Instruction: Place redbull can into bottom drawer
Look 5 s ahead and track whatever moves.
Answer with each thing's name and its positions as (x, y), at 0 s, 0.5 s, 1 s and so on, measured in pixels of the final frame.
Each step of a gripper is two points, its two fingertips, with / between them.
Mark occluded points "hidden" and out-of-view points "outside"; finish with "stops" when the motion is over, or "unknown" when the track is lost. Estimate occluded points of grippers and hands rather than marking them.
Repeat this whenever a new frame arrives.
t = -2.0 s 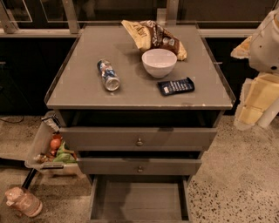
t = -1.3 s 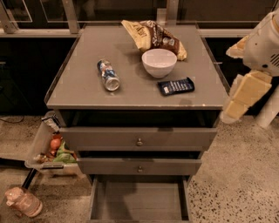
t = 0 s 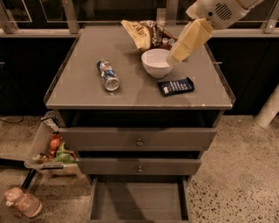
robot gripper: (170, 63)/(187, 12) (152, 70)/(167, 23) (126, 73)/(138, 30) (114, 70)/(122, 24) (110, 71)/(121, 24) (105, 74)/(120, 25) (96, 77)/(115, 35) (93, 82)/(109, 40) (95, 91)/(108, 49) (98, 93)/(111, 52) (98, 95)/(112, 54)

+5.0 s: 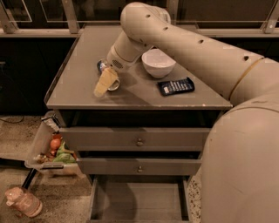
Red Bull can: (109, 75) (108, 74) (105, 73) (103, 73) (101, 74) (103, 84) (114, 100) (134, 124) (141, 129) (150, 142) (161, 164)
robot gripper: (98, 95)/(112, 54) (99, 92)/(112, 61) (101, 89)/(112, 69) (101, 88)/(111, 70) (102, 87)/(110, 71) (107, 97)/(115, 79) (118, 115)/(126, 91) (137, 140)/(146, 116) (143, 146)/(153, 123) (150, 160)/(162, 138) (159, 181)/(172, 162)

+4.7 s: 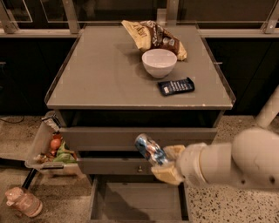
Red Bull can: (154, 152) (165, 170) (167, 178) (166, 183) (167, 188) (163, 195) (159, 202) (156, 206) (154, 204) (154, 201) (153, 201)
robot gripper: (153, 170)/(166, 149) (162, 187)/(175, 168) (164, 195)/(176, 177) (163, 199)/(174, 181) (167, 203)/(174, 186) (164, 208)/(171, 194) (160, 214)/(168, 203) (157, 217)/(165, 208) (155, 214)/(163, 205) (154, 211)/(162, 202) (153, 211)/(162, 202)

